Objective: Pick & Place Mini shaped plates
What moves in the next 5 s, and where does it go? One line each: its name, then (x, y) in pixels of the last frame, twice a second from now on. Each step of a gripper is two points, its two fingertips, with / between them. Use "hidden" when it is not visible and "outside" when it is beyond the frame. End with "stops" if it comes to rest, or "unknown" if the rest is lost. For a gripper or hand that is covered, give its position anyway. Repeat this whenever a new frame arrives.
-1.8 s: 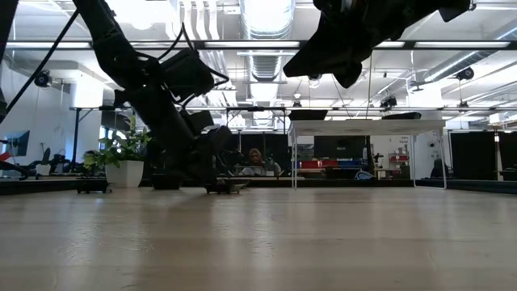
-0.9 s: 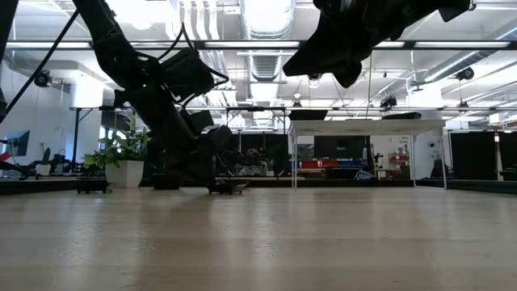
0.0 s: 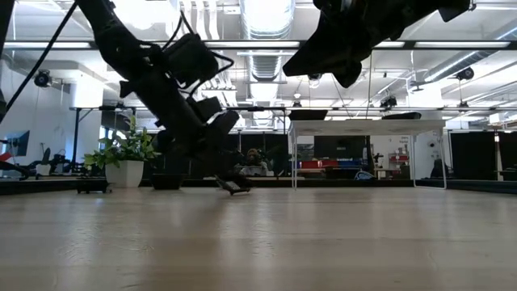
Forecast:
small black square plate: (234, 184) (242, 172) (245, 167) (250, 164) (254, 161) (255, 159) (263, 148) (274, 129) (284, 112) (287, 106) (287, 106)
robot's left gripper: (224, 170)/(224, 170) (234, 154)/(234, 154) (236, 151)/(236, 151) (238, 148)/(238, 148) (245, 141)/(245, 141) (245, 142)/(245, 142) (252, 133)/(252, 133) (267, 108)/(267, 108) (272, 95)/(272, 95) (274, 89)/(274, 89) (274, 89)/(274, 89)
robot's right gripper: (286, 72)/(286, 72) (286, 69)/(286, 69) (286, 68)/(286, 68) (287, 70)/(287, 70) (287, 73)/(287, 73) (287, 74)/(287, 74) (295, 92)/(298, 93) (302, 103)/(304, 103) stops

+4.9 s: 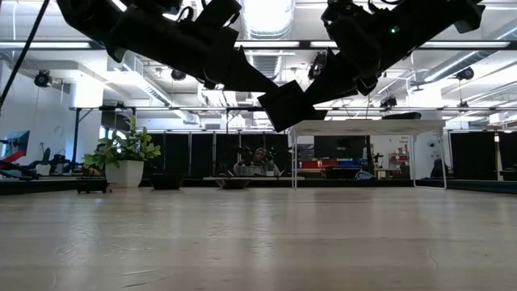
small black square plate: (287, 106) (287, 106) (287, 106) (287, 106) (287, 106) (287, 106) (287, 106) (288, 107) (289, 107) (296, 89) (319, 56)
robot's left gripper: (274, 89)/(274, 89) (274, 89)/(274, 89) (274, 89)/(274, 89) (274, 89)/(274, 89) (274, 89)/(274, 89) (274, 89)/(274, 89) (273, 89)/(275, 89) (272, 90)/(275, 90) (269, 80)/(272, 79) (243, 62)/(244, 61) (232, 51)/(232, 50)
robot's right gripper: (302, 103)/(304, 104) (302, 103)/(304, 103) (302, 103)/(304, 103) (302, 103)/(303, 103) (303, 103)/(303, 103) (303, 103)/(303, 103) (303, 103)/(303, 103) (303, 103)/(303, 103) (303, 103)/(303, 103) (308, 101)/(308, 101) (333, 52)/(333, 53)

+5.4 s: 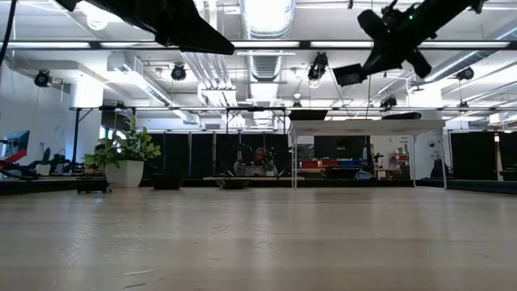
small black square plate: (350, 74) (355, 105) (354, 113) (353, 112) (355, 116) (357, 120) stops
robot's left gripper: (232, 51)/(232, 49) (232, 51)/(232, 49) (232, 51)/(232, 49) (232, 51)/(232, 49) (232, 51)/(232, 49) (232, 51)/(232, 50) (230, 55)/(230, 53) (207, 73)/(205, 72) (88, 99)/(72, 94) outside outside
robot's right gripper: (360, 75)/(360, 75) (366, 104)/(366, 104) (364, 112)/(364, 112) (363, 111)/(363, 111) (361, 109)/(366, 112) (363, 100)/(368, 103) (359, 75)/(362, 78) (358, 75)/(360, 79) (359, 45)/(359, 51) (369, 32)/(366, 39) (369, 28)/(366, 35)

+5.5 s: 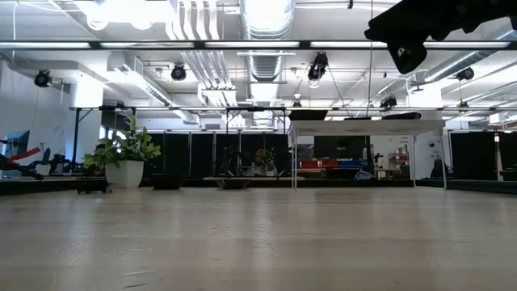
robot's left gripper: outside outside outside outside (174, 99)/(174, 99) (228, 142)/(228, 142) (238, 163)/(238, 163) stops

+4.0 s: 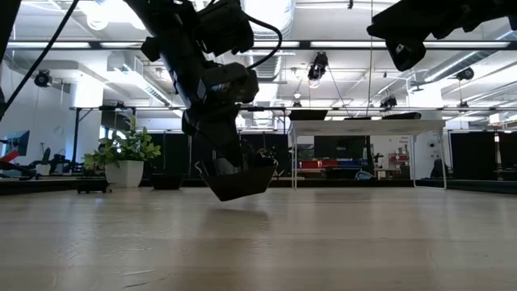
deep black angular dish: (238, 178) (238, 178) (238, 178) (240, 180) (243, 189) stops
robot's left gripper: (238, 163)/(238, 163) (238, 163)/(238, 163) (238, 163)/(238, 163) (238, 163)/(238, 163) (237, 164)/(240, 162) (231, 108)/(232, 106) (181, 28)/(181, 26) (138, 31)/(136, 28) (134, 38)/(131, 36) stops
robot's right gripper: (372, 24)/(368, 31) (372, 24)/(368, 31) (372, 24)/(368, 32) (372, 24)/(368, 31) (372, 24)/(368, 31) (372, 24)/(368, 31) (338, 19)/(336, 24) (281, 64)/(281, 68) (248, 80)/(249, 83) (241, 83)/(242, 86) (258, 102)/(261, 109)

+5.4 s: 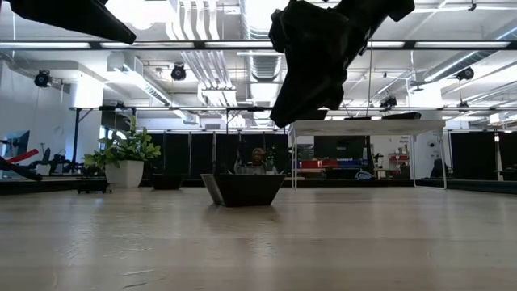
deep black angular dish: (243, 189) (243, 189) (243, 189) (243, 189) (245, 188) (252, 183) (259, 178) (270, 98) (292, 65) (302, 87) (305, 107)
robot's left gripper: (134, 38)/(130, 37) (138, 39)/(134, 39) (147, 39)/(144, 38) (151, 18)/(148, 17) (155, 9)/(151, 9) (155, 8)/(152, 8) (155, 8)/(152, 7) (156, 7)/(153, 6) (157, 3)/(154, 2) stops
robot's right gripper: (275, 119)/(279, 124) (276, 121)/(283, 128) (279, 136)/(288, 143) (268, 161)/(277, 166) (262, 163)/(271, 168) (263, 191)/(273, 194) (269, 186)/(269, 186) (276, 103)/(276, 103) (300, 63)/(300, 63) (315, 89)/(315, 89) (312, 109)/(312, 109)

